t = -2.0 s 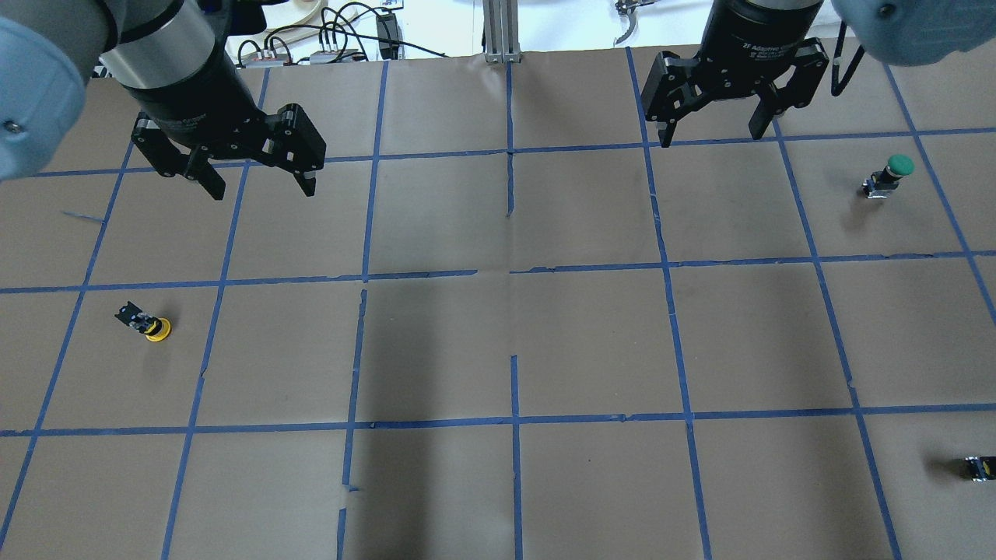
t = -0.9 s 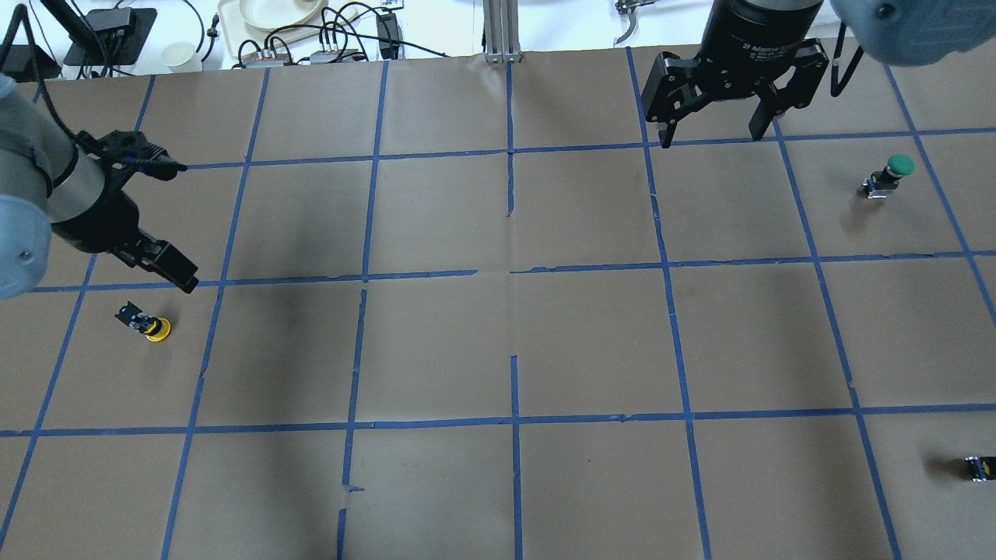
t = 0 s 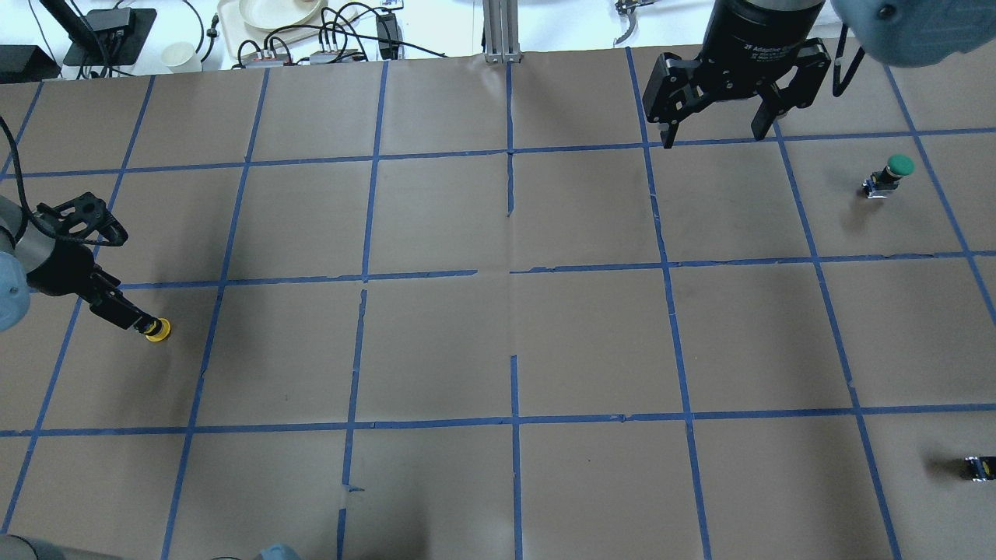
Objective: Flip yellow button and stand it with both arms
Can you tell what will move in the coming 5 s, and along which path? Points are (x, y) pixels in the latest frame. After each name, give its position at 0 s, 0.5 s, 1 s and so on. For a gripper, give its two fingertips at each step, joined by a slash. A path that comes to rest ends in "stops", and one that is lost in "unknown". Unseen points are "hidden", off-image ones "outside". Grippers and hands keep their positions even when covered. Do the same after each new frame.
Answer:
yellow push button: (145, 324) (145, 324) (145, 324) (145, 324) (145, 324) (152, 318) (171, 301) (234, 284) (352, 252) (473, 202) (515, 174)
robot's left gripper: (116, 287)/(146, 320) (125, 297)/(156, 331) (128, 300)/(156, 332) (127, 303)/(153, 333) (127, 307)/(152, 335) (133, 308)/(149, 327) (141, 291)/(154, 307) (220, 266)/(230, 279) (332, 251)/(339, 255) (472, 199)/(477, 192) (503, 182)/(503, 171)

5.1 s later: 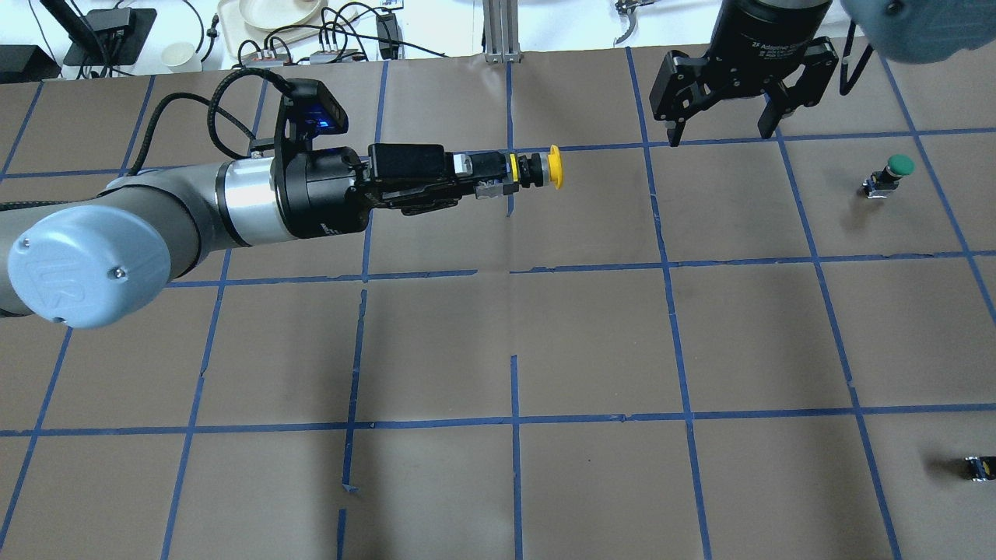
yellow push button: (517, 171) (518, 163) (526, 166) (536, 160) (541, 156) (543, 152) (546, 152) (548, 152) (548, 154) (549, 156) (581, 154)
robot's left gripper: (504, 178)/(503, 166) (505, 168)/(502, 153) (510, 175)/(508, 157) (523, 170)/(520, 151) (528, 167)/(525, 148) (530, 163)/(527, 143) (533, 162)/(529, 142) (534, 162)/(530, 142) (534, 164)/(531, 144) (533, 166)/(529, 142) (519, 173)/(510, 126)
robot's right gripper: (675, 139)/(758, 133) (677, 139)/(761, 133) (678, 131)/(764, 131) (695, 124)/(764, 169) (702, 106)/(745, 192) (643, 95)/(675, 192) (574, 90)/(604, 187) (564, 101)/(592, 191) (545, 137)/(559, 179) (543, 139)/(557, 180) (569, 130)/(583, 170)

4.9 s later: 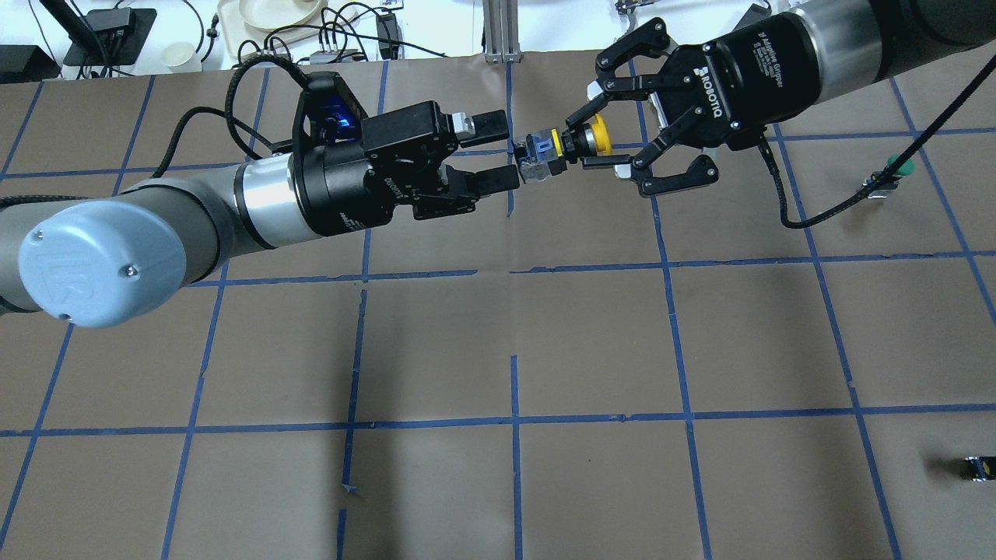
yellow push button: (563, 146) (709, 209) (821, 222) (882, 225) (929, 250) (942, 268) (943, 275) (938, 291) (942, 295) stops
robot's left gripper: (520, 174)/(511, 127) (487, 189)/(492, 143) (450, 220)/(470, 189) (390, 239)/(423, 225) (325, 233)/(374, 229) (257, 189)/(324, 187) (235, 181)/(312, 177) (240, 189)/(317, 180) (236, 184)/(314, 175) (237, 178)/(315, 171) (240, 171)/(320, 171)
robot's right gripper: (560, 131)/(574, 170) (695, 190)/(719, 219) (807, 218)/(840, 234) (868, 218)/(900, 228) (923, 245)/(953, 254) (930, 262)/(957, 277) (934, 266)/(956, 284) (927, 285)/(945, 304) (946, 283)/(983, 318) (970, 238)/outside (964, 158)/outside

